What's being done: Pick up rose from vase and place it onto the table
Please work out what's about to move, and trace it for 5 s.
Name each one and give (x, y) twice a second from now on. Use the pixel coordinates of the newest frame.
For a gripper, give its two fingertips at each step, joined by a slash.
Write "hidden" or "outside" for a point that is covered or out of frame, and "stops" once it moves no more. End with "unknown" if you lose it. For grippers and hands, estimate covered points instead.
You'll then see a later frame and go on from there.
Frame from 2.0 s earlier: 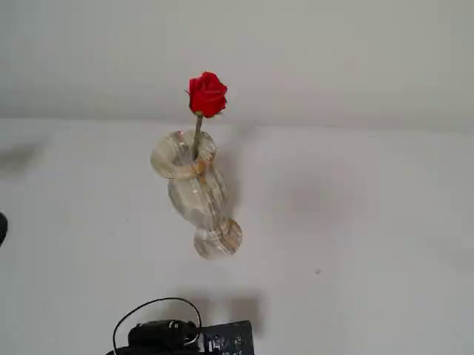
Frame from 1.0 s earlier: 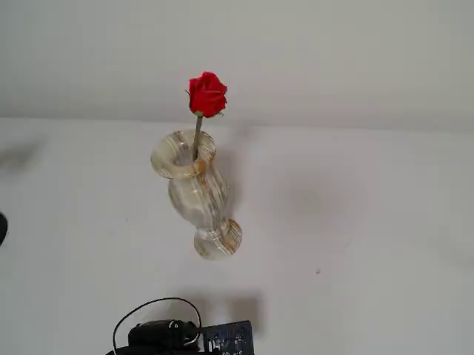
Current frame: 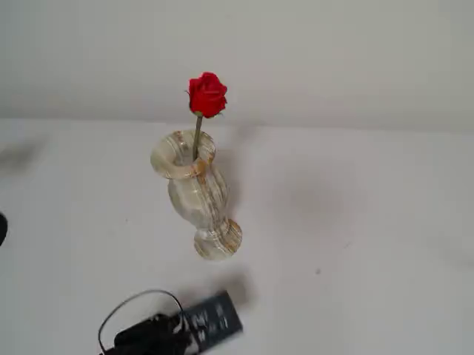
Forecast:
red rose with green stem: (203, 116) (203, 116) (207, 119) (210, 122) (229, 120) (269, 108) (288, 190) (309, 279) (319, 279) (306, 262) (303, 262)
black robot gripper: outside (141, 238)/(190, 237) (169, 192)/(204, 192) (198, 146)/(219, 147) (234, 99)/(249, 101) (280, 52)/(300, 51) (324, 142)/(343, 148) (333, 255)/(346, 261) (315, 277)/(328, 285) (301, 259)/(316, 268) (297, 253)/(325, 262)

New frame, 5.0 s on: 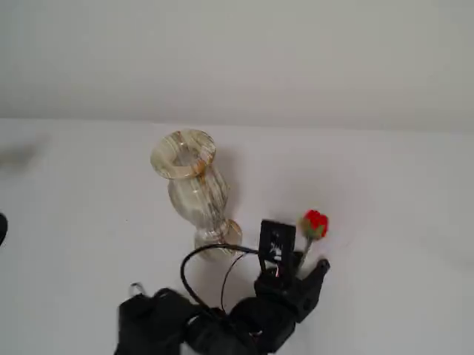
red rose with green stem: (302, 262) (312, 271) (317, 276) stops
black robot gripper: (298, 254)/(324, 263) (289, 238)/(326, 244) (261, 216)/(303, 222) (202, 294)/(222, 301) outside outside outside outside outside outside outside

